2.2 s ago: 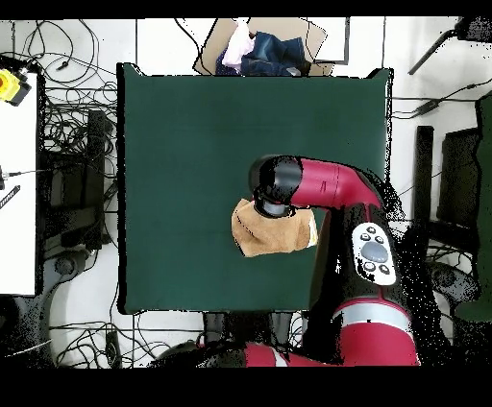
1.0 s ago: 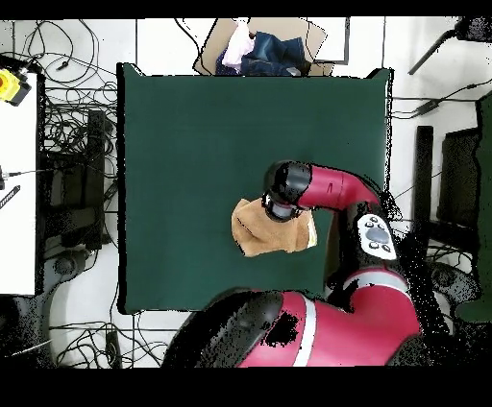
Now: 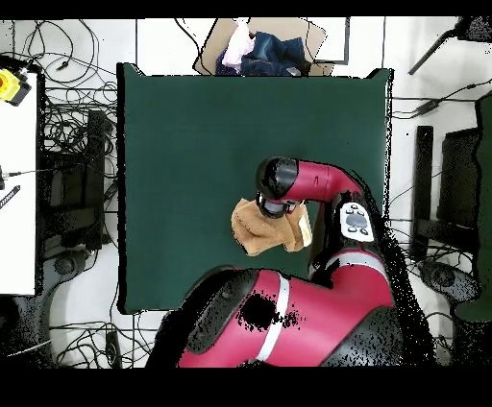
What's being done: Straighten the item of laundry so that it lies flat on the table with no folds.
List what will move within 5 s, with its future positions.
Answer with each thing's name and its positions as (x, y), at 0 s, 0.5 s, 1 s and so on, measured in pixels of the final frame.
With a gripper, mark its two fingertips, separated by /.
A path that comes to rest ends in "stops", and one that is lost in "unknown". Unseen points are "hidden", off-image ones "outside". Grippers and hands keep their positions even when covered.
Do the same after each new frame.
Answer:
tan towel: (271, 223) (269, 223) (270, 222) (271, 221) (275, 215) (281, 207) (285, 199) (288, 192) (293, 176) (298, 164) (298, 165)
gripper: (271, 210)/(279, 211) (274, 209)/(274, 209) (274, 209)/(274, 209) (277, 207)/(277, 207) (284, 197)/(284, 197) (291, 182)/(291, 182) (294, 173)/(294, 173) (298, 164)/(298, 164) (308, 142)/(309, 142) (315, 128)/(315, 128) (313, 136)/(313, 136)

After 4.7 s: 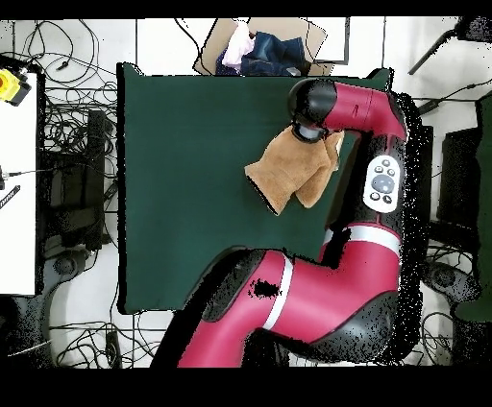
gripper: (315, 128)/(315, 129) (310, 141)/(317, 142) (306, 147)/(320, 149) (308, 147)/(321, 150) (314, 142)/(328, 144) (322, 136)/(337, 139) (324, 147)/(341, 150) (325, 161)/(342, 162) (326, 163)/(342, 164) (319, 161)/(336, 162) (312, 157)/(328, 158)

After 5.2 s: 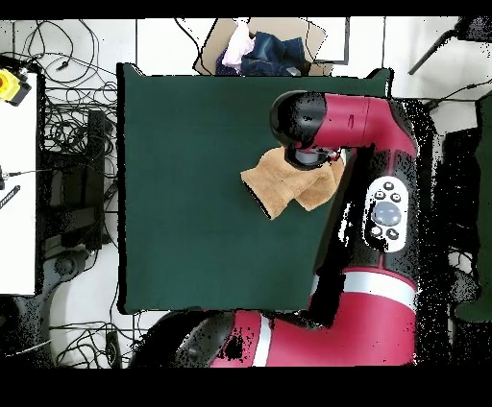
gripper: (311, 156)/(327, 157) (304, 154)/(320, 155) (299, 148)/(314, 149) (289, 149)/(304, 149) (276, 152)/(291, 153) (265, 158)/(279, 158) (258, 164)/(272, 164) (256, 172)/(269, 173) (257, 172)/(270, 173) (257, 172)/(270, 173) (261, 171)/(261, 171)

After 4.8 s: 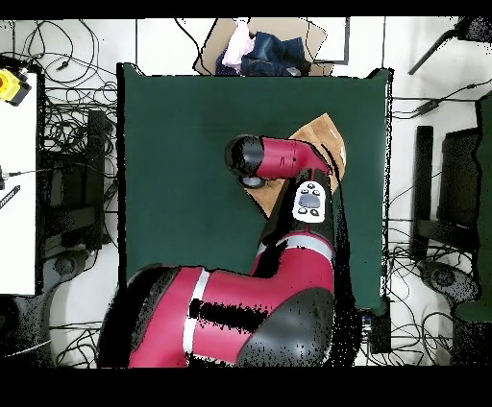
tan towel: (298, 169) (298, 169) (298, 169) (298, 169) (298, 169) (297, 168) (296, 168) (295, 167) (289, 165) (278, 161) (268, 155)
gripper: (258, 171)/(265, 172) (261, 171)/(261, 171) (261, 171)/(261, 171) (261, 170)/(261, 170) (261, 170)/(261, 170) (261, 170)/(261, 170) (260, 170)/(260, 170) (259, 169)/(259, 169) (254, 164)/(254, 164) (234, 151)/(234, 151) (222, 134)/(222, 134)

